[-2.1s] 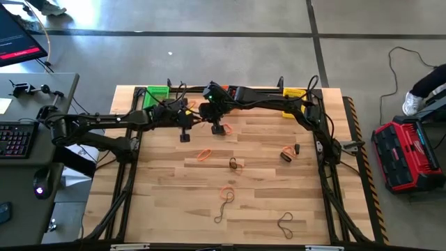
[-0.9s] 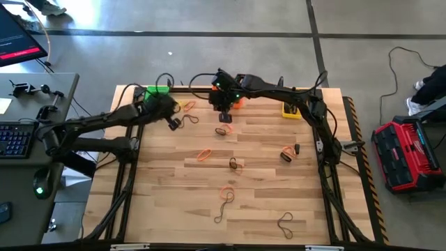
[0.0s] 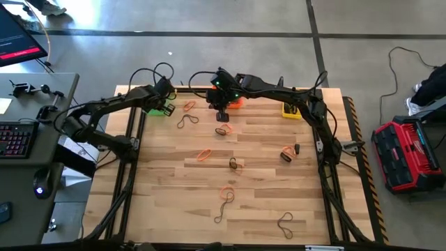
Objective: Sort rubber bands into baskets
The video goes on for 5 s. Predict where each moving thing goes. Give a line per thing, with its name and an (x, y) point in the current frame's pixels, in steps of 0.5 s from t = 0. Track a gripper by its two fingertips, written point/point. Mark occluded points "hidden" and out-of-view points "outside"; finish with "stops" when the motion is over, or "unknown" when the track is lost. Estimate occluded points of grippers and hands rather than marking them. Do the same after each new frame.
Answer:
thick black rubber band: (220, 131) (220, 131) (220, 131) (220, 131) (220, 131) (220, 131) (221, 131) (221, 126) (222, 122) hidden hidden
robot's left gripper: (157, 101)/(158, 101) (158, 94)/(163, 97) (186, 94)/(187, 96) (207, 105)/(208, 105) (204, 121)/(204, 121) stops
robot's right gripper: (211, 108)/(211, 108) (213, 110)/(213, 110) (231, 127)/(231, 127) (228, 139)/(229, 136) (224, 137)/(227, 130) (222, 135)/(225, 129) (224, 136)/(225, 133) (221, 133)/(221, 133) (240, 114)/(240, 114) (284, 103)/(284, 103) (295, 105)/(295, 105)

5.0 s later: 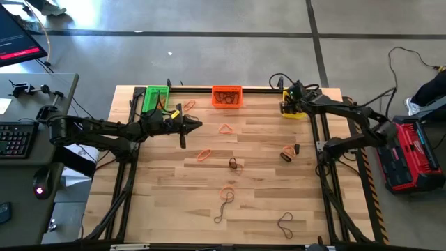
robot's left gripper: (203, 124)/(203, 124) (203, 124)/(203, 124) (203, 124)/(203, 124) (203, 124)/(203, 124) (203, 124)/(203, 124) (203, 124)/(203, 124) (203, 124)/(203, 124) (203, 124)/(203, 124) (202, 122)/(202, 122) (200, 121)/(200, 121) (195, 116)/(195, 116)
robot's right gripper: (295, 105)/(295, 105) (293, 106)/(298, 105) (289, 106)/(293, 105) (278, 126)/(279, 126) (279, 152)/(280, 151) (285, 158)/(289, 153) (286, 162)/(290, 157) (283, 162)/(284, 161) (268, 151)/(268, 151) (268, 115)/(268, 115) (288, 100)/(288, 100)

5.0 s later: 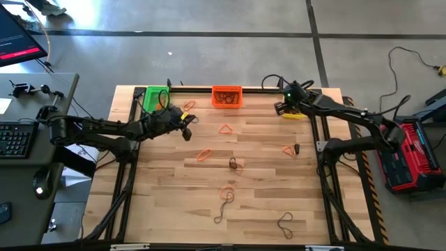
thin dark rubber band: (187, 121) (187, 121) (187, 121) (187, 121) (187, 121) (187, 121) (187, 121) (187, 121) (188, 121) (192, 119) (201, 113)
robot's left gripper: (195, 116)/(195, 116) (193, 114)/(194, 114) (192, 112)/(193, 114) (188, 114)/(191, 117) (188, 113)/(192, 116) (191, 116)/(191, 117) (196, 117)/(196, 117) (195, 119)/(196, 124) (197, 123)/(198, 125) (207, 111)/(207, 111) (215, 103)/(215, 103)
robot's right gripper: (288, 100)/(288, 100) (293, 103)/(293, 103) (292, 105)/(293, 105) (289, 105)/(294, 103) (283, 106)/(289, 103) (282, 104)/(288, 100) (276, 106)/(282, 103) (273, 111)/(278, 107) (273, 111)/(278, 107) (272, 112)/(277, 108) (269, 116)/(274, 111)

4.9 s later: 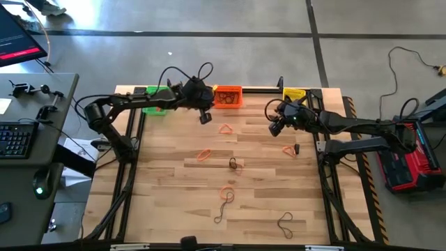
thin dark rubber band: (199, 114) (209, 109) (218, 103) (226, 98) stops
orange rubber band: (204, 155) (204, 155) (204, 155) (204, 155) (204, 155) (204, 155) (204, 155) (204, 155) (204, 155) (203, 153) (198, 146)
robot's left gripper: (213, 105)/(213, 105) (222, 88)/(222, 88) (228, 84)/(228, 84) (226, 92)/(226, 92) (231, 96)/(231, 101) (233, 106)/(233, 110) (212, 135)/(212, 138) (204, 152)/(204, 155) (201, 155)/(203, 162) (201, 154)/(202, 159) (200, 144)/(200, 144)
robot's right gripper: (269, 116)/(274, 111) (268, 115)/(273, 111) (268, 115)/(273, 111) (268, 115)/(273, 111) (268, 116)/(273, 111) (263, 123)/(267, 118) (256, 126)/(260, 121) stops

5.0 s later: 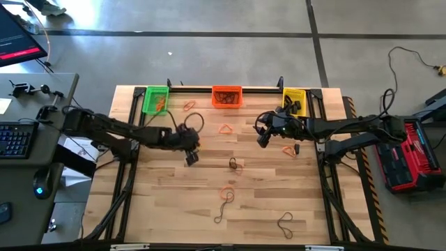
orange rubber band: (198, 146) hidden hidden hidden (160, 105) stops
robot's left gripper: (200, 144)/(200, 144) (179, 115)/(180, 115) (157, 98)/(158, 98) (156, 103)/(156, 103) (160, 100)/(161, 101) (157, 95)/(162, 99) (179, 100)/(183, 104) (184, 107)/(187, 111) (183, 109)/(185, 113) (185, 111)/(186, 112) (184, 102)/(184, 102)

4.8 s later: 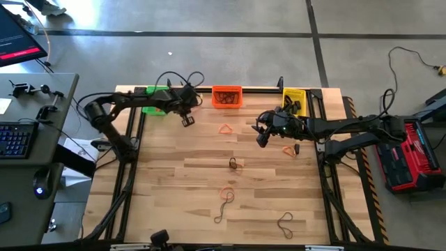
orange rubber band: hidden (194, 109) (194, 109) hidden hidden hidden hidden (160, 106) hidden hidden (160, 106)
robot's left gripper: (187, 110)/(187, 110) (166, 96)/(166, 96) (189, 106)/(190, 108) (192, 109)/(194, 113) (191, 107)/(191, 107) (167, 96)/(167, 96) (157, 98)/(157, 98) (160, 98)/(163, 100) (175, 97)/(179, 101) (192, 112)/(195, 117) (195, 119)/(198, 124)
robot's right gripper: (252, 126)/(256, 121) (252, 126)/(256, 121) (252, 126)/(255, 121) (252, 127)/(255, 121) (252, 127)/(256, 121) (252, 127)/(256, 122) (252, 127)/(256, 122) (252, 127)/(256, 122) (247, 138)/(249, 131) (238, 156)/(240, 149) (232, 162)/(234, 154)

